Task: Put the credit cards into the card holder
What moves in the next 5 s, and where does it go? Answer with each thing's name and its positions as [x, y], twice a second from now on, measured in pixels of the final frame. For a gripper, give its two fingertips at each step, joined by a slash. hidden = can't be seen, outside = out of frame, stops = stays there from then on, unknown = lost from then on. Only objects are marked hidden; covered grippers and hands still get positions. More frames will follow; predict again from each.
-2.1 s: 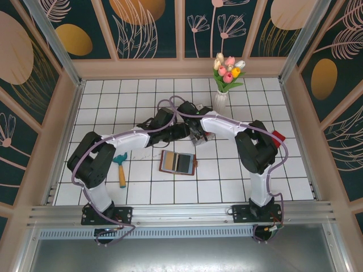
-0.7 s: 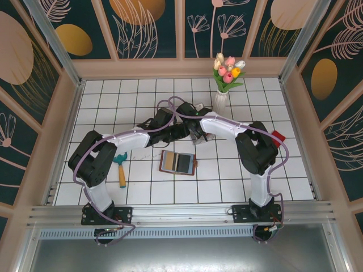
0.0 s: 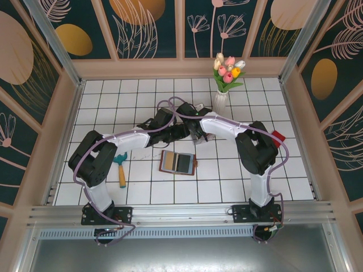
red credit card: hidden hidden hidden hidden hidden hidden [198, 121] [191, 114] [189, 115] [186, 136] [186, 158]
robot's left gripper: [177, 136]/[187, 132] [177, 136]/[187, 132] [177, 137]/[187, 133] [177, 138]/[187, 134] [176, 138]/[186, 135] [174, 130]/[184, 126] [174, 128]/[182, 123] [185, 116]/[186, 114] [186, 117]/[186, 117] [169, 133]/[176, 129] [156, 159]/[166, 156]
robot's right gripper: [206, 126]/[210, 124] [208, 125]/[210, 125] [207, 125]/[208, 125] [205, 127]/[207, 127] [205, 127]/[206, 127] [205, 118]/[205, 118] [201, 119]/[201, 119] [196, 114]/[196, 114] [193, 115]/[194, 116] [193, 129]/[194, 129] [187, 160]/[188, 160]

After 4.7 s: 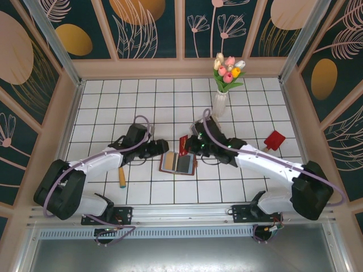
red credit card: [184, 146] [187, 161] [191, 161] hidden hidden hidden [181, 156] [181, 157] stops
robot's left gripper: [158, 150]/[168, 147] [158, 159]/[166, 157] [161, 160]/[164, 159] [162, 161]/[164, 160] [163, 160]/[165, 160] [159, 161]/[164, 159] [158, 162]/[165, 158] [161, 161]/[167, 158] [162, 161]/[164, 160] stops
robot's right gripper: [186, 145]/[186, 145] [191, 160]/[191, 160] [195, 159]/[195, 159] [196, 160]/[196, 161] [189, 157]/[189, 157] [181, 158]/[181, 158] [185, 156]/[186, 156] [184, 159]/[185, 159] [182, 158]/[183, 159] [184, 158]/[184, 158] [181, 159]/[181, 159]

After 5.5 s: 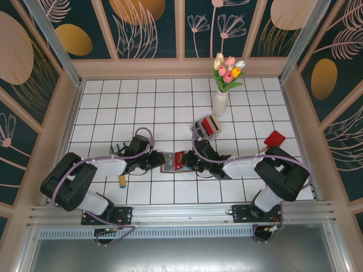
red credit card: [180, 160] [176, 160] [173, 161] stops
robot's left gripper: [162, 162]/[165, 161] [162, 162]/[165, 161] [162, 161]/[164, 160] [162, 161]/[165, 160] [162, 161]/[165, 160] [162, 161]/[165, 160] [161, 161]/[164, 160] [155, 154]/[163, 151] [163, 145]/[171, 142] stops
robot's right gripper: [182, 160]/[182, 160] [179, 161]/[179, 161] [176, 160]/[178, 161] [175, 160]/[176, 161] [176, 158]/[178, 158] [176, 159]/[179, 160] [175, 158]/[179, 159] [191, 123]/[200, 123] [197, 130]/[205, 128] [200, 130]/[206, 128] [204, 128]/[207, 127]

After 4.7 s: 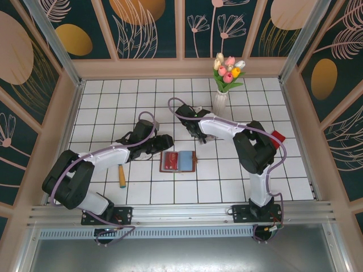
clear plastic card box: [205, 129] [206, 129] [206, 129] [206, 129] [202, 129] [194, 131] [193, 131] [196, 131] stops
robot's right gripper: [202, 129]/[208, 127] [205, 127]/[207, 127] [206, 126]/[207, 126] [204, 129]/[209, 127] [197, 129]/[202, 128] [182, 131]/[188, 129] [186, 132]/[193, 130] [189, 129]/[196, 128] [192, 128]/[195, 127] stops

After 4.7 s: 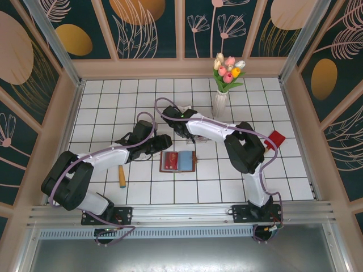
black credit card: hidden hidden hidden hidden hidden hidden hidden [185, 126] [186, 123] [182, 126] [174, 133]
robot's left gripper: [162, 146]/[171, 142] [162, 146]/[171, 142] [162, 146]/[171, 142] [162, 146]/[171, 142] [162, 146]/[171, 143] [163, 146]/[171, 143] [163, 147]/[171, 144] [163, 147]/[171, 144] [169, 134]/[176, 129] [177, 124]/[179, 120] [176, 124]/[176, 124]
robot's right gripper: [194, 127]/[196, 127] [194, 128]/[197, 127] [195, 124]/[195, 124] [194, 127]/[199, 126] [194, 129]/[200, 128] [197, 126]/[200, 126] [198, 125]/[198, 125] [195, 123]/[196, 123] [195, 121]/[195, 121] [188, 120]/[188, 120] [189, 123]/[191, 124]

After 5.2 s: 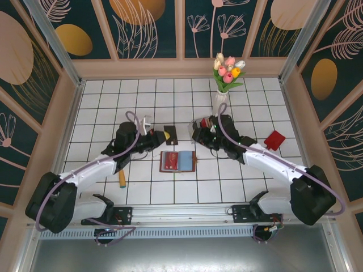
black credit card: [171, 135] [173, 145] [175, 155] [176, 161] [176, 161] [175, 160] [176, 160] [179, 162] stops
robot's left gripper: [168, 136]/[169, 136] [171, 158]/[171, 158] [173, 160]/[173, 159] [174, 162]/[175, 162] [176, 161]/[177, 161] [173, 159]/[174, 159] [175, 160]/[176, 160] [177, 162]/[179, 162] [179, 162]/[180, 161] [180, 163]/[182, 162] [176, 162]/[179, 161]
robot's right gripper: [193, 135]/[198, 137] [195, 153]/[200, 156] [195, 155]/[199, 157] [195, 158]/[198, 159] stops

